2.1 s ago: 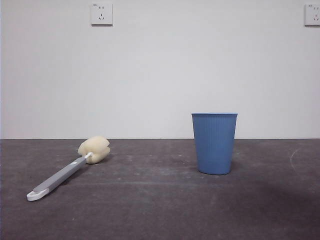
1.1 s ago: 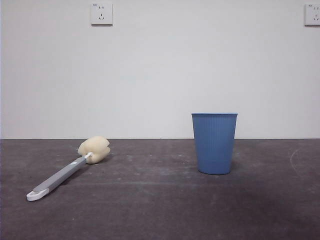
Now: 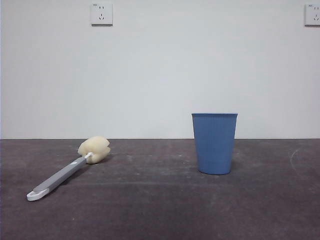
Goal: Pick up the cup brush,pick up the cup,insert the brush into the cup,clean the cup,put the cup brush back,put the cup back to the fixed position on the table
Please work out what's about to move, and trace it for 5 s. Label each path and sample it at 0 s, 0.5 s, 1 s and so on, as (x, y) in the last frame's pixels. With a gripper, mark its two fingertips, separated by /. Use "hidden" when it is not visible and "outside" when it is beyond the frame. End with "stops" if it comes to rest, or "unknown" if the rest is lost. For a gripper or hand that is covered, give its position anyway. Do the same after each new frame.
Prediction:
sponge cup brush with grey handle: (70, 168) (70, 168) (70, 168) (70, 168) (70, 168) (86, 160) (87, 110) (76, 62) (76, 68) stops
left gripper: outside outside (20, 103)/(68, 88) (23, 178)/(78, 184) (39, 185)/(71, 193) (49, 179)/(62, 184) (50, 125)/(64, 130) (34, 78)/(46, 81) (28, 83)/(38, 86) stops
right gripper: outside outside outside outside outside outside outside (246, 89)/(285, 116) (212, 150)/(250, 160) (200, 153)/(234, 159) (196, 153)/(223, 157)

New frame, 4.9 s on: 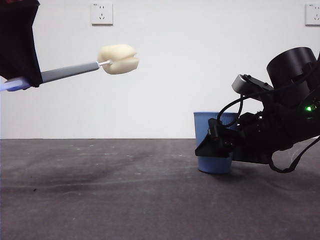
sponge cup brush with grey handle: (76, 69) (77, 71) (82, 79) (89, 89) (116, 107) (137, 112) (135, 117) (110, 109) (152, 110) (99, 104) (79, 74)
blue ribbed plastic cup: (215, 142) (220, 132) (244, 102) (263, 103) (249, 104) (230, 112) (218, 117) (220, 115) (220, 115) (219, 111) (225, 75)
left gripper: (27, 83)/(37, 86) (23, 85)/(33, 88) (6, 95)/(11, 98) (0, 105)/(3, 109) (21, 113)/(25, 117) (55, 110)/(59, 114) (54, 122)/(57, 126) (17, 103)/(19, 106) (77, 113)/(82, 118) (15, 118)/(18, 121) outside
right gripper: (196, 152)/(223, 157) (202, 149)/(228, 150) (237, 127)/(258, 119) (278, 133)/(277, 114) (275, 127)/(262, 105) (260, 128)/(243, 105) (249, 133)/(230, 108) (249, 131)/(231, 106) (248, 130)/(231, 106) (241, 130)/(232, 107) (232, 95)/(243, 80)

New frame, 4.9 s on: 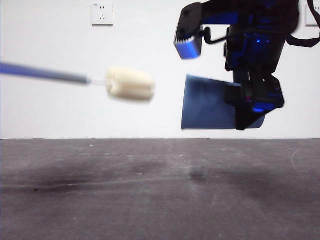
sponge cup brush with grey handle: (66, 77) (111, 68) (109, 130) (109, 157) (106, 163) stops
blue ribbed plastic cup: (222, 104) (232, 5) (251, 0) (250, 0) (246, 1) (226, 14) (206, 65) (197, 125) (200, 136) (205, 141) (207, 143)
left gripper: outside (79, 76)/(91, 79) (85, 146)/(99, 148) (85, 176)/(99, 178) (81, 176)/(96, 178) (79, 110)/(107, 99) (54, 47)/(89, 30) (25, 16)/(59, 0) (22, 17)/(57, 0) (19, 19)/(55, 0) (17, 21)/(53, 0)
right gripper: (240, 129)/(241, 109) (214, 14)/(249, 11) outside outside outside outside (193, 83)/(225, 78) (186, 144)/(213, 140) (189, 154)/(216, 151) (191, 167)/(222, 163) (207, 164)/(249, 162)

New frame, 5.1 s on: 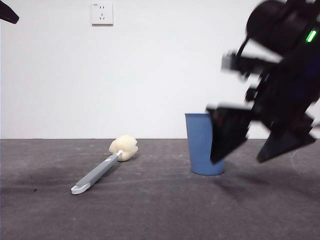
left gripper: (17, 21)/(52, 0) (8, 32)/(40, 7) (3, 42)/(29, 15) (0, 50)/(19, 24) (0, 50)/(19, 24) outside outside outside outside outside outside
right gripper: (213, 161)/(259, 160) (256, 44)/(303, 71) outside outside outside outside outside outside outside outside outside

